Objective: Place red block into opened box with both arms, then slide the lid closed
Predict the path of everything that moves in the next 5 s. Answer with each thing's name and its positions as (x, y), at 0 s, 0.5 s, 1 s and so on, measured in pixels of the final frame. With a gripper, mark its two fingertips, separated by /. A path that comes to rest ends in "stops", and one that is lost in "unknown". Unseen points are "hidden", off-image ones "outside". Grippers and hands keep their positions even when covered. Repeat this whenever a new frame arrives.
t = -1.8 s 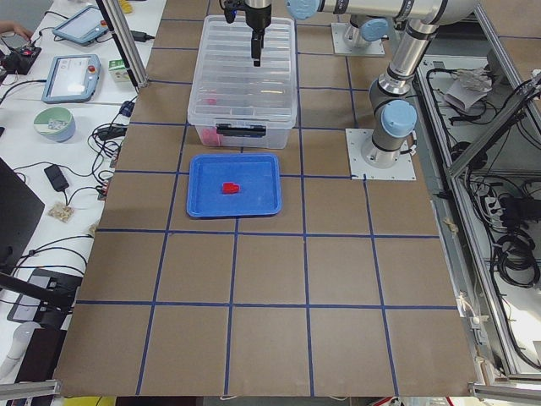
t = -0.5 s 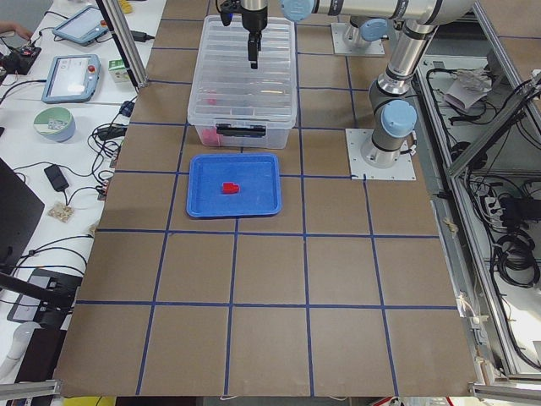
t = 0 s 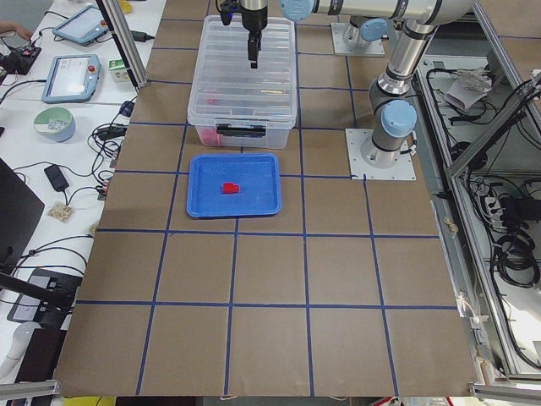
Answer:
red block: (230, 188) (230, 188) (230, 188) (230, 188) (230, 188) (230, 188) (230, 188) (230, 188) (231, 184) (232, 177) (234, 167)
clear ribbed plastic lid: (244, 69) (244, 63) (245, 50) (246, 42) (246, 39) stops
robot's left gripper: (254, 69)/(257, 53) (255, 69)/(258, 52) (257, 69)/(259, 53) (251, 107)/(250, 87) (240, 159)/(241, 137) (233, 187)/(234, 165) (224, 200)/(225, 179) (223, 200)/(224, 179) (225, 197)/(226, 178) (231, 193)/(231, 185) (228, 174)/(229, 166)
robot's right gripper: (253, 26)/(251, 15) (253, 23)/(251, 10) (251, 12)/outside (251, 4)/outside outside outside outside outside outside stops

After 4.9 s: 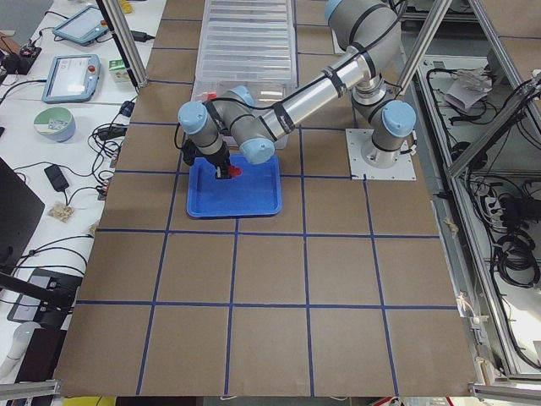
red block: (233, 171) (235, 144) (237, 117) (241, 107) (247, 111) (253, 116) (254, 118) (254, 119) hidden hidden hidden
robot's left gripper: (230, 178)/(230, 170) (222, 132)/(224, 125) (234, 111)/(235, 104) (238, 110)/(239, 104) (244, 118)/(244, 112) (249, 123)/(249, 117) (251, 127)/(251, 121) (251, 128)/(251, 120) (248, 127)/(248, 111) (244, 115)/(244, 99) (243, 90)/(244, 73)

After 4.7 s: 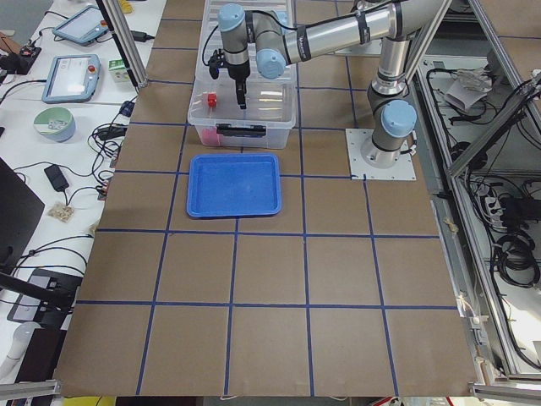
clear ribbed plastic lid: (247, 36) (247, 36) (247, 36) (247, 37) (246, 40) (245, 51) (244, 62) stops
robot's left gripper: (244, 109)/(244, 92) (246, 82)/(246, 65) (254, 77)/(254, 60) (252, 78)/(253, 61) (251, 77)/(253, 60) (252, 77)/(253, 60) (253, 78)/(254, 61) (253, 78)/(255, 61) (253, 76)/(254, 59) stops
robot's right gripper: outside outside outside outside (252, 4)/outside (251, 12)/(252, 1) (249, 14)/(250, 4) outside outside stops

